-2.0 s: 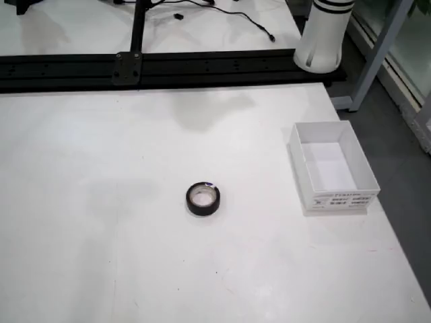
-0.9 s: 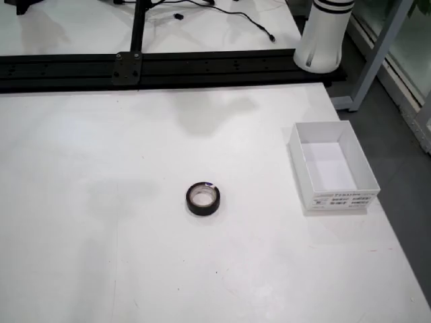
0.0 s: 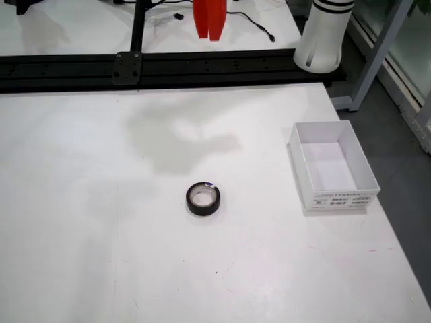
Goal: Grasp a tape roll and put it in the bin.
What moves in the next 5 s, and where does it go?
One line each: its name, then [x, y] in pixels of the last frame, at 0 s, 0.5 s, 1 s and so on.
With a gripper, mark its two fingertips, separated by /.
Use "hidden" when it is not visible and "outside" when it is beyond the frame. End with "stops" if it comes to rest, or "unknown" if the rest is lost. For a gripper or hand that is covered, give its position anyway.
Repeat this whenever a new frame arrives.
red gripper: [203, 37]/[215, 40] [209, 87]/[220, 92] [207, 146]/[216, 156] [209, 177]/[217, 189] [209, 184]/[215, 196] [206, 187]/[210, 200] [204, 193]/[207, 206] [204, 202]/[207, 214] [206, 210]/[209, 219] [206, 205]/[209, 212] [205, 197]/[208, 203]

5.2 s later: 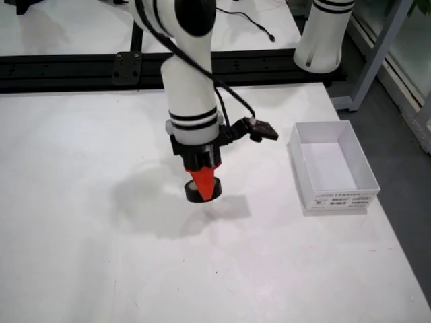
black tape roll: [203, 189] [239, 157] [307, 115] [332, 113] [332, 125] [334, 146] [337, 169] [338, 174] stops
red gripper: [204, 193]/[207, 199] [241, 159]/[248, 166] [314, 114]/[323, 122] [340, 112]/[349, 119] [339, 125]/[349, 132] [335, 133]/[343, 138] [331, 139]/[337, 141] [315, 119]/[319, 120] [280, 82]/[283, 83] [217, 48]/[220, 49] [152, 22]/[155, 24]

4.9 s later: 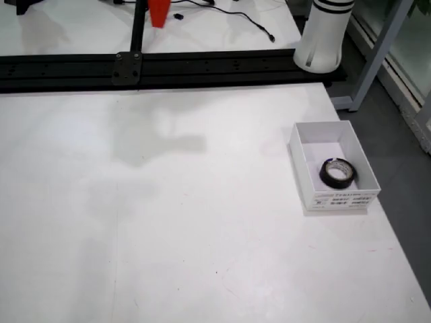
red gripper: [156, 26]/[159, 27] [135, 10]/[137, 11] [151, 6]/[153, 7] [170, 7]/[172, 9] [183, 13]/[185, 14] [180, 10]/[182, 11] [178, 8]/[180, 9] [183, 11]/[185, 13] stops

